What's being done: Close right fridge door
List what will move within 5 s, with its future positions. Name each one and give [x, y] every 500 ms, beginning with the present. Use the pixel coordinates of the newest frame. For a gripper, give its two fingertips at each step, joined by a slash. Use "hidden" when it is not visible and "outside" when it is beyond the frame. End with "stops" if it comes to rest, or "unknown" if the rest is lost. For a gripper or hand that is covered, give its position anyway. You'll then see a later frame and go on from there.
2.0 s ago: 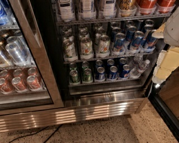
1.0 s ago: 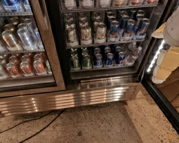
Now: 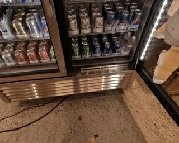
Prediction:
steel-framed glass fridge door: [162, 59] [160, 55] [146, 46] [120, 38] [94, 38] [81, 40] [81, 43] [81, 48] [81, 50] stops
robot gripper with yellow fingers: [154, 35]/[156, 82] [154, 35]/[156, 82] [154, 35]/[156, 82] [153, 35]/[156, 82] [153, 35]/[156, 82] [153, 35]/[156, 82] [153, 35]/[156, 82] [153, 35]/[155, 81] [152, 40]/[153, 77] [150, 46]/[151, 72] [149, 54]/[149, 62]

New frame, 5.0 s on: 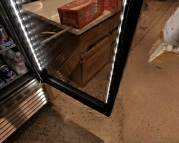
steel-framed glass fridge door: [81, 50] [81, 50] [81, 50] [81, 50] [81, 50] [81, 50] [81, 50] [86, 50] [102, 52] [127, 54] [115, 51]
robot gripper with yellow fingers: [149, 54]/[149, 62] [150, 56]/[149, 60] [150, 56]/[150, 60] [148, 53]/[148, 56] [144, 49]/[145, 51] [139, 46]/[141, 48] [134, 47]/[135, 49] [127, 46]/[129, 48] [121, 46]/[123, 47] stops

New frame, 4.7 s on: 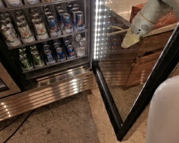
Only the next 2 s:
steel-framed glass fridge door: [133, 54] [107, 49] [102, 47] [108, 46] [115, 45]

